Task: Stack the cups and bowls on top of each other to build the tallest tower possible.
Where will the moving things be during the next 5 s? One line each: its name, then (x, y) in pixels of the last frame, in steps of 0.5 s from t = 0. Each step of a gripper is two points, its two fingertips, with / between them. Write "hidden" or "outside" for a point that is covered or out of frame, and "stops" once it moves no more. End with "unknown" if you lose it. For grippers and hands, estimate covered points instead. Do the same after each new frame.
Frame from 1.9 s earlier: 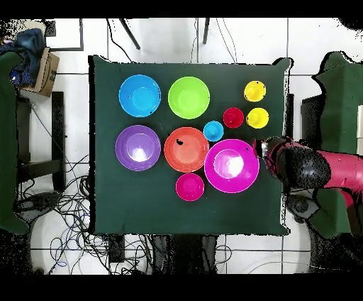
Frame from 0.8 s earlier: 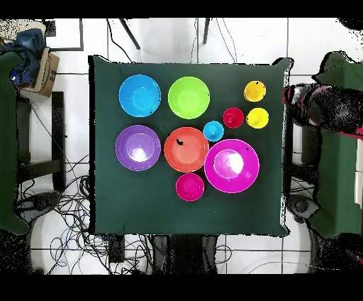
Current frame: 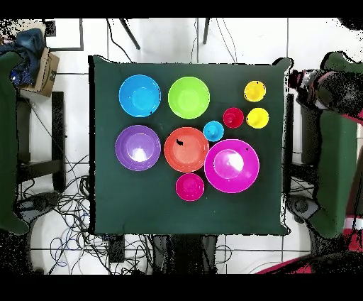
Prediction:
gripper: (299, 73)/(310, 76) (291, 71)/(302, 74) (285, 71)/(296, 74) (282, 69)/(293, 72) (274, 66)/(285, 68) (263, 64)/(274, 66) (260, 64)/(270, 66) (260, 67)/(271, 69) (260, 69)/(271, 71) (256, 74)/(267, 74) (257, 72)/(268, 72)

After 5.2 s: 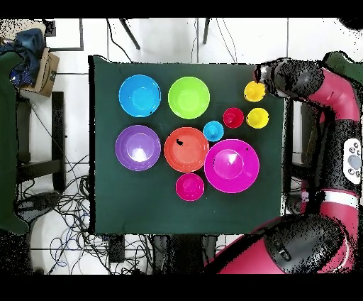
gripper: (259, 69)/(270, 69) (260, 67)/(271, 67) (260, 66)/(272, 66) (259, 66)/(271, 66) (257, 69)/(268, 69) (252, 77)/(263, 76) (250, 79)/(261, 78) (247, 82)/(257, 80) (247, 79)/(257, 78) stops

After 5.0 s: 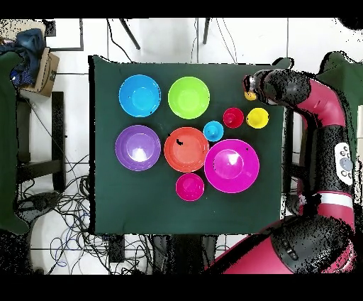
gripper: (246, 79)/(257, 78) (245, 80)/(256, 79) (247, 82)/(258, 80) (247, 83)/(258, 81) (246, 82)/(257, 81) (245, 83)/(255, 81) (241, 86)/(252, 84) (237, 89)/(248, 87) (236, 91)/(246, 89) (234, 94)/(243, 93) (250, 90)/(250, 90)

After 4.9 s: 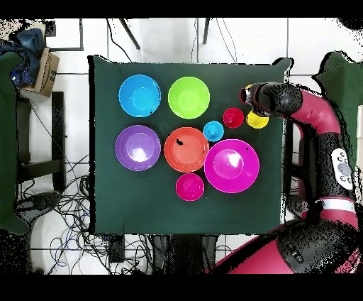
yellow cup: (256, 93) (260, 94) (252, 99) (258, 103) (265, 101) (268, 99) (265, 100) (261, 103) (260, 104) (259, 106) (259, 114)
gripper: (248, 90)/(248, 90) (252, 91)/(252, 91) (244, 98)/(244, 98) (250, 102)/(250, 102) (259, 99)/(259, 99) (262, 97)/(262, 97) (260, 99)/(260, 99) (256, 103)/(256, 103) (254, 104)/(254, 104) (254, 106)/(254, 106) (253, 115)/(253, 115)

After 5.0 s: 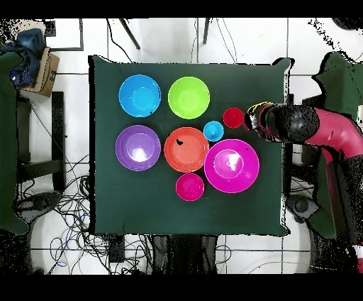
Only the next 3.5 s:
gripper: (253, 115)/(253, 115) (253, 120)/(253, 120) (253, 120)/(253, 120) (253, 120)/(253, 120) (254, 121)/(254, 121) (256, 121)/(256, 121) stops

